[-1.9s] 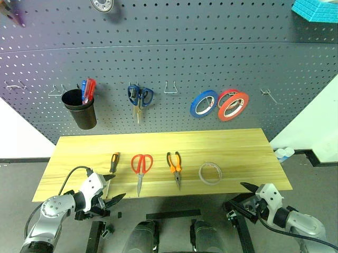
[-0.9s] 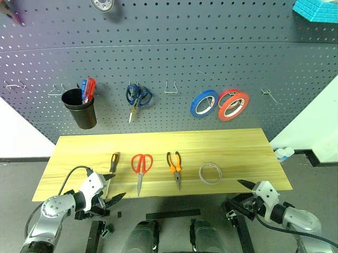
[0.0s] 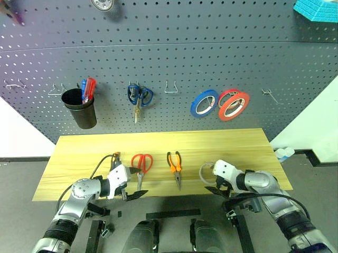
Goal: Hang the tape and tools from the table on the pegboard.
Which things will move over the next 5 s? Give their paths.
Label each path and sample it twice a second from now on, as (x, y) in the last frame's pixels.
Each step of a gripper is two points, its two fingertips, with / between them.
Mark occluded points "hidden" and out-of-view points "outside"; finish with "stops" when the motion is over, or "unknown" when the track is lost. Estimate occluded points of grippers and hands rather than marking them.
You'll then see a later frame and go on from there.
white tape roll: (210, 173) (211, 175) (212, 177) (213, 175) (232, 137) (262, 120) (283, 104) (279, 105) (272, 103) (268, 101) (266, 99)
left gripper: (142, 170)/(148, 190) (145, 169)/(152, 191) (147, 170)/(153, 192) (147, 171)/(153, 193) (150, 158)/(158, 178) (152, 154)/(161, 174) (154, 151)/(163, 172) (155, 150)/(164, 170) (149, 150)/(159, 169) (137, 149)/(147, 166) (125, 146)/(135, 163)
right gripper: (211, 167)/(204, 187) (212, 173)/(208, 189) (213, 180)/(212, 192) (213, 182)/(211, 187) (227, 144)/(225, 148) (254, 129)/(252, 133) (273, 112)/(270, 116) (269, 112)/(266, 116) (251, 122)/(244, 138) (209, 143)/(197, 161) (179, 146)/(170, 161)

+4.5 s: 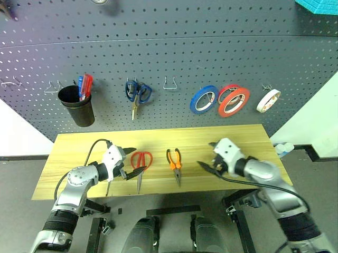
white tape roll: (268, 101) (266, 99) (262, 95) (263, 93) (265, 91) (265, 90) (266, 89) (267, 89) (266, 89) (264, 89) (262, 89)
orange and black pliers: (175, 166) (174, 165) (172, 164) (174, 162) (176, 160) (178, 158) (176, 149) (172, 126) (169, 72) (167, 35) (164, 39)
red-handled scissors: (141, 170) (139, 169) (136, 169) (135, 168) (135, 167) stops
black and orange screwdriver: (111, 170) (109, 170) (106, 170) (105, 170) (104, 169) stops
left gripper: (137, 149)/(147, 166) (125, 146)/(135, 163) (119, 151)/(128, 168) (117, 153)/(127, 170) (116, 154)/(126, 172) (115, 155)/(125, 172) (117, 152)/(127, 169) (118, 133)/(131, 151) (110, 109)/(127, 125) (105, 93)/(123, 108) (105, 94)/(123, 109)
right gripper: (209, 143)/(197, 161) (179, 146)/(170, 161) (171, 152)/(166, 167) (174, 153)/(168, 163) (178, 154)/(170, 159) (179, 155)/(172, 157) (175, 147)/(169, 150) (173, 126)/(165, 131) (174, 74)/(161, 81) (174, 36)/(157, 43) (170, 39)/(154, 45)

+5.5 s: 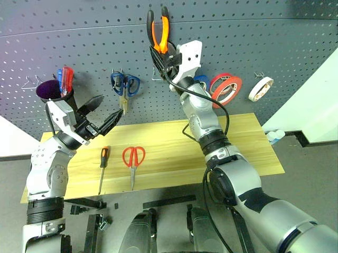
white tape roll: (261, 89) (258, 89) (257, 89) (257, 89) (257, 89) (257, 88) (259, 87) (261, 85) (262, 85) (264, 85) (271, 89)
orange and black pliers: (160, 44) (160, 45) (160, 41) (160, 39) (162, 43) (163, 44) (161, 42) (160, 50) (158, 60) (158, 63) (166, 63)
left gripper: (105, 95)/(123, 109) (105, 95)/(123, 110) (103, 99)/(121, 114) (101, 102)/(119, 117) (99, 102)/(118, 117) (98, 104)/(117, 118) (97, 104)/(116, 118) (96, 105)/(115, 119) (96, 103)/(115, 117) (101, 108)/(120, 120) (108, 140)/(131, 145)
right gripper: (167, 42)/(150, 46) (167, 42)/(150, 47) (166, 38)/(149, 42) (167, 37)/(149, 40) (169, 41)/(152, 44) (170, 42)/(153, 45) (168, 40)/(151, 43) (166, 47)/(150, 51) (169, 43)/(146, 52) (178, 49)/(153, 69) (177, 93)/(164, 122)

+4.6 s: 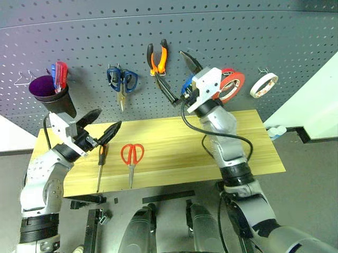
white tape roll: (264, 85) (273, 90) (273, 91) (274, 91) (273, 92) (273, 91) (272, 91) (274, 92) (275, 92) stops
orange and black pliers: (158, 63) (167, 63) (169, 64) (171, 65) (171, 65) (170, 65) (170, 65) (172, 65) (173, 65) stops
red-handled scissors: (132, 162) (137, 161) (137, 161) (138, 160) (137, 159) (133, 153) (128, 147) (122, 132) (116, 110) (110, 89) (118, 91)
black and orange screwdriver: (101, 164) (106, 162) (108, 161) (109, 161) (109, 160) (109, 160) (108, 161) (109, 160) stops
left gripper: (102, 109)/(121, 121) (110, 148)/(133, 151) (119, 160)/(140, 167) (124, 161)/(142, 165) (127, 161)/(142, 163) (125, 157)/(135, 158) (123, 153)/(128, 154) (119, 139)/(123, 140) (115, 118)/(119, 120) (111, 96)/(115, 100) (118, 98)/(122, 101)
right gripper: (180, 51)/(155, 73) (176, 103)/(166, 135) (178, 133)/(173, 161) (183, 134)/(178, 160) (187, 134)/(181, 160) (188, 134)/(183, 160) (190, 134)/(185, 159) (192, 130)/(187, 156) (195, 122)/(188, 147) (198, 113)/(190, 139) (198, 106)/(189, 133)

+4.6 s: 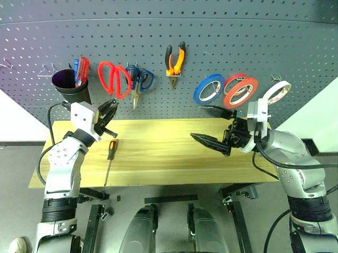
white tape roll: (277, 93) (277, 93) (278, 94) (274, 94) (271, 94) stops
red-handled scissors: (114, 92) (120, 91) (125, 92) (129, 91) (133, 91) (134, 91) (132, 91) (130, 91) stops
left gripper: (115, 99)/(118, 102) (119, 98)/(122, 101) (124, 99)/(126, 101) (107, 120)/(120, 123) (90, 142)/(114, 145) (91, 150)/(113, 152) (96, 152)/(115, 154) (102, 155)/(117, 156) (103, 154)/(114, 155) (104, 151)/(112, 153) (104, 149)/(110, 151)
right gripper: (198, 107)/(190, 133) (197, 106)/(189, 132) (197, 105)/(188, 132) (195, 109)/(186, 136) (193, 113)/(185, 140) (192, 116)/(184, 143) (192, 120)/(184, 146) (191, 123)/(184, 150) (191, 127)/(185, 153) (192, 131)/(186, 158) (192, 136)/(188, 163)

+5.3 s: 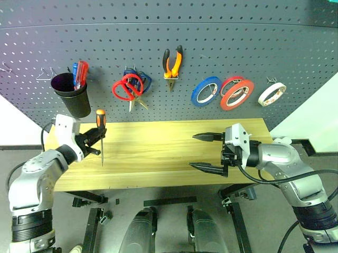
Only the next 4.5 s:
white tape roll: (272, 94) (275, 95) (275, 96) (273, 95) (272, 95) (271, 95) (268, 95) (264, 97) stops
orange and black pliers: (172, 68) (175, 68) (175, 68) (173, 68) (173, 68) (173, 69) (170, 70) (169, 73) (169, 75) (171, 76)
black and orange screwdriver: (101, 133) (55, 52) (18, 13) (38, 33) (60, 65) (70, 86) (70, 90) (71, 93) (72, 94) (74, 95)
left gripper: (101, 128)/(107, 129) (55, 49)/(63, 51) (11, 0)/(18, 3) (34, 26)/(41, 27) (43, 41)/(58, 44) (43, 36)/(67, 44) (69, 64)/(92, 79) (113, 133)/(128, 150) (107, 154)/(120, 171) (106, 162)/(119, 179)
right gripper: (192, 137)/(189, 163) (194, 115)/(189, 142) (196, 108)/(189, 133) (198, 106)/(189, 131) (198, 106)/(190, 131) (198, 106)/(190, 131) (204, 117)/(195, 140) (217, 144)/(204, 163) (236, 163)/(223, 180) (239, 167)/(227, 182)

